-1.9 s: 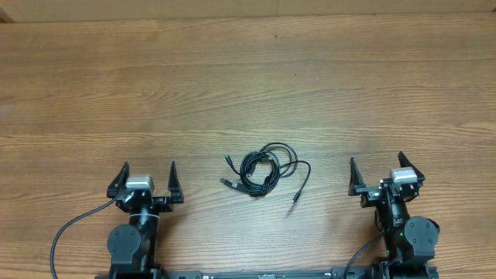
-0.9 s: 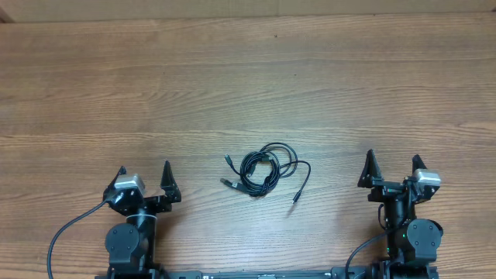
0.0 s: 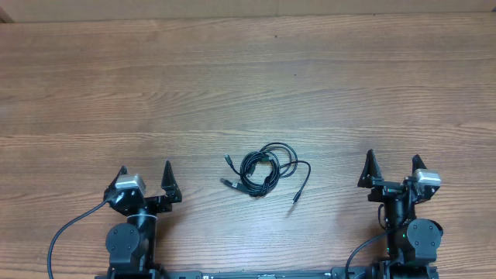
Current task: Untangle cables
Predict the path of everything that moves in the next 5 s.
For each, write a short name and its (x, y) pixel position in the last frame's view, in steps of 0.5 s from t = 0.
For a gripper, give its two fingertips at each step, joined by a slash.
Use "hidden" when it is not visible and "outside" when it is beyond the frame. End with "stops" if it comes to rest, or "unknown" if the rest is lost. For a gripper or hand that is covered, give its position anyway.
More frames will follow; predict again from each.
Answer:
robot's left gripper: (126, 169)/(166, 163) (126, 169)/(166, 163) (126, 169)/(166, 163) (126, 169)/(166, 163) (126, 169)/(166, 163) (126, 169)/(166, 163) (126, 169)/(166, 163) (126, 169)/(166, 163) (128, 163)/(170, 161) (129, 131)/(174, 131) (176, 103)/(215, 114)

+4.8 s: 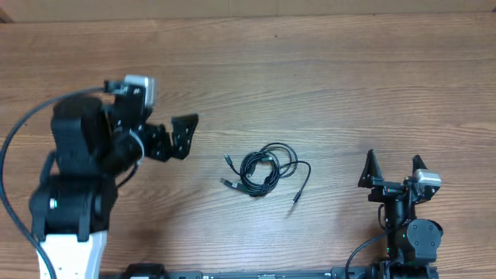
robot's left gripper: (153, 108)/(195, 116) (201, 107)/(236, 120) (218, 115)/(251, 130) (235, 133)/(258, 154) (237, 147)/(254, 166) (244, 140)/(258, 157) (244, 142)/(258, 155) (242, 151)/(254, 161) (240, 160)/(249, 166) (237, 156)/(264, 172) (246, 163)/(255, 168)

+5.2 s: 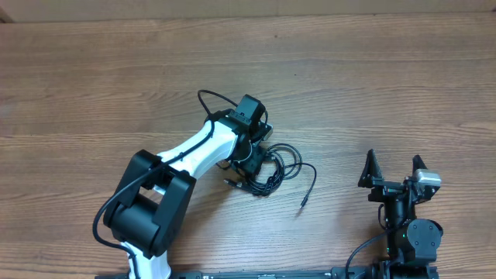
tangled black cable bundle: (269, 170) (273, 155) (278, 133) (283, 120) (286, 112) (286, 110) (285, 107) (285, 106) (283, 105) (260, 107) (254, 105)
robot's left gripper: (251, 165)/(251, 165) (249, 160)/(249, 160) (256, 118)/(256, 118) (258, 101)/(258, 101) (266, 102)/(266, 102) (262, 99)/(262, 99) (264, 100)/(264, 100) (263, 101)/(263, 101) (264, 101)/(264, 101) (253, 100)/(253, 100) (223, 88)/(223, 88)
robot's right gripper: (374, 152)/(415, 158) (374, 152)/(415, 158) (365, 154)/(405, 155) (334, 174)/(346, 163) (328, 152)/(338, 145) (320, 125)/(329, 127) (282, 139)/(292, 132) (280, 129)/(287, 125) (273, 129)/(274, 129) (277, 143)/(277, 143) (273, 151)/(278, 153)

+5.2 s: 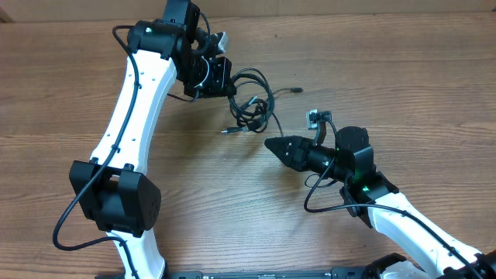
tangled black cable bundle: (254, 105) (267, 113) (266, 114) (264, 115) (261, 110) (255, 108) (276, 106) (283, 104) (283, 107) (254, 122) (271, 112)
robot's left gripper: (234, 92)/(234, 92) (252, 100)/(252, 100) (264, 97)/(264, 97) (263, 96)/(263, 96) (241, 103)/(241, 103) (237, 95)/(237, 95) (269, 89)/(269, 89) (279, 89)/(279, 89) (278, 79)/(278, 79) (246, 76)/(246, 76) (269, 65)/(269, 65)
robot's right gripper: (269, 141)/(274, 142) (270, 124)/(275, 124) (261, 130)/(266, 131) (253, 129)/(253, 129) (279, 110)/(279, 110) (328, 90)/(329, 92) (265, 127)/(270, 126) (266, 117)/(266, 117) (330, 120)/(330, 120) (314, 120)/(318, 123) (278, 122)/(291, 127)

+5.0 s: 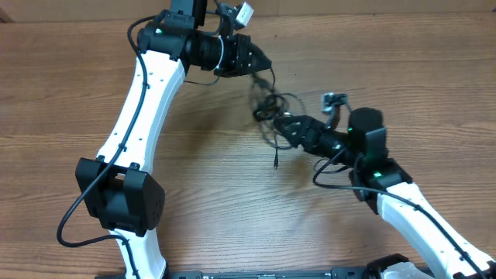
tangled black cable bundle: (273, 111) (270, 109) (255, 118) (268, 107) (281, 115) (282, 128) (284, 140) (284, 150) stops
robot's left gripper: (271, 64)/(271, 64) (283, 62)/(283, 62) (276, 55)/(276, 55) (266, 53)/(266, 53) (292, 45)/(292, 45) (225, 15)/(227, 14) (223, 41)/(238, 32) (226, 61)/(244, 52) (255, 96)/(285, 98) (263, 107)/(293, 98) (305, 106)/(334, 87)
robot's right gripper: (275, 123)/(289, 128) (299, 102)/(319, 119) (291, 115)/(315, 129) (282, 120)/(301, 133) (284, 139)/(308, 159) (304, 142)/(330, 163) (302, 148)/(333, 163) (320, 163)/(354, 177) (328, 159)/(363, 175) (341, 154)/(373, 174) (344, 157)/(374, 181)

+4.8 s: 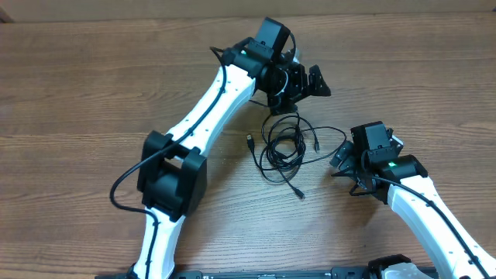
tangled black cable bundle: (286, 150) (286, 150) (286, 150) (286, 150) (286, 150) (286, 149) (288, 139) (291, 104) (285, 103) (284, 102) (298, 95)
robot's left gripper: (298, 108)/(328, 92) (313, 104)/(342, 90) (290, 78)/(320, 98) (312, 99)/(315, 125) (324, 113)/(324, 136) (335, 130)/(335, 136) (318, 111)/(318, 111) (294, 51)/(294, 51) (288, 49)/(289, 49) (298, 43)/(299, 43) (298, 44)/(298, 44)
robot's right gripper: (343, 159)/(375, 182) (343, 157)/(373, 181) (344, 162)/(374, 186) (344, 162)/(374, 186) (343, 162)/(373, 186) (341, 162)/(371, 187) (340, 163)/(369, 187) (314, 147)/(342, 165) (291, 126)/(311, 141) (280, 112)/(296, 134) (281, 125)/(303, 145)

